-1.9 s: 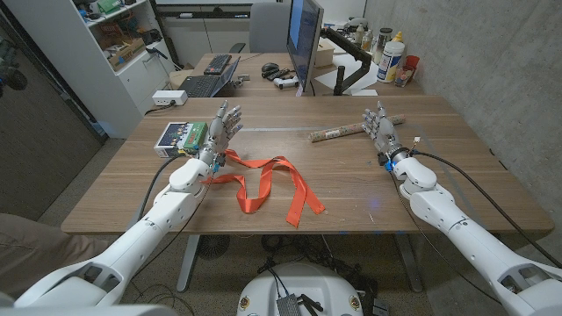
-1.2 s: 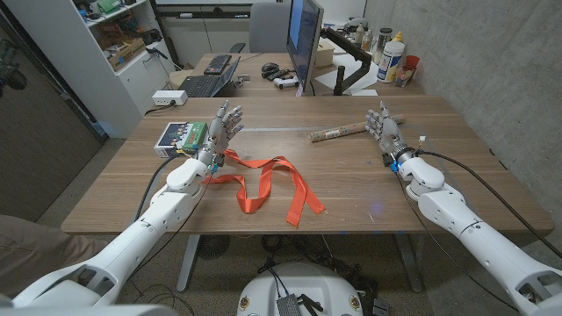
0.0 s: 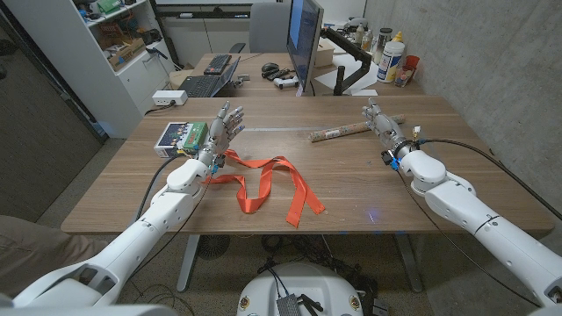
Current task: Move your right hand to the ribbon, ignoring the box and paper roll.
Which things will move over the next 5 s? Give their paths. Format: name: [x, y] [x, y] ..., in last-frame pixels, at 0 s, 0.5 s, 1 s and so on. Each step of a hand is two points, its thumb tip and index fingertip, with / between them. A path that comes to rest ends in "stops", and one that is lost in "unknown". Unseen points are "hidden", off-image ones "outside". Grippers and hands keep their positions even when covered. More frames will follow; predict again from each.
right robot hand: [371, 99]/[364, 108] [363, 101]/[360, 109] [356, 104]/[358, 110] [347, 106]/[354, 109] [341, 107]/[352, 106] [333, 108]/[345, 106] [325, 111]/[336, 107] [316, 111]/[328, 106] [306, 115]/[319, 107] [296, 120]/[310, 109] [289, 125]/[302, 112]

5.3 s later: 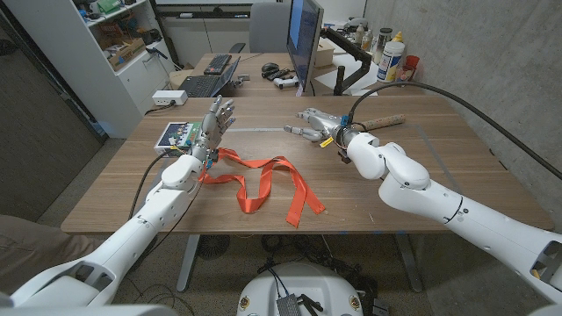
right robot hand: [284, 128]/[298, 114] [278, 132]/[290, 116] [271, 135]/[283, 118] [265, 140]/[275, 122] [262, 145]/[270, 127] [260, 147]/[268, 130] [259, 149]/[267, 131] [259, 150]/[267, 133] [258, 152]/[265, 133] [253, 151]/[261, 133] [250, 153]/[257, 134]

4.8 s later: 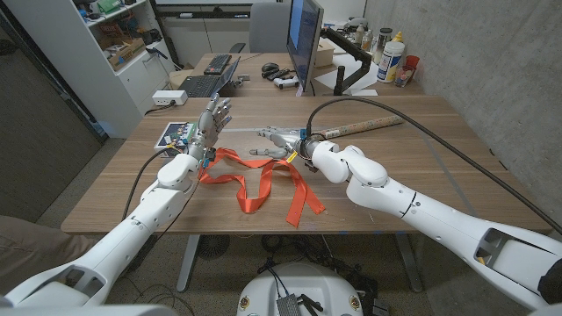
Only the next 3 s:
right robot hand: [250, 152]/[257, 133] [249, 154]/[256, 136] [248, 154]/[255, 136] [246, 156]/[253, 139] [244, 158]/[252, 140] [243, 161]/[251, 144] [247, 165]/[254, 147]

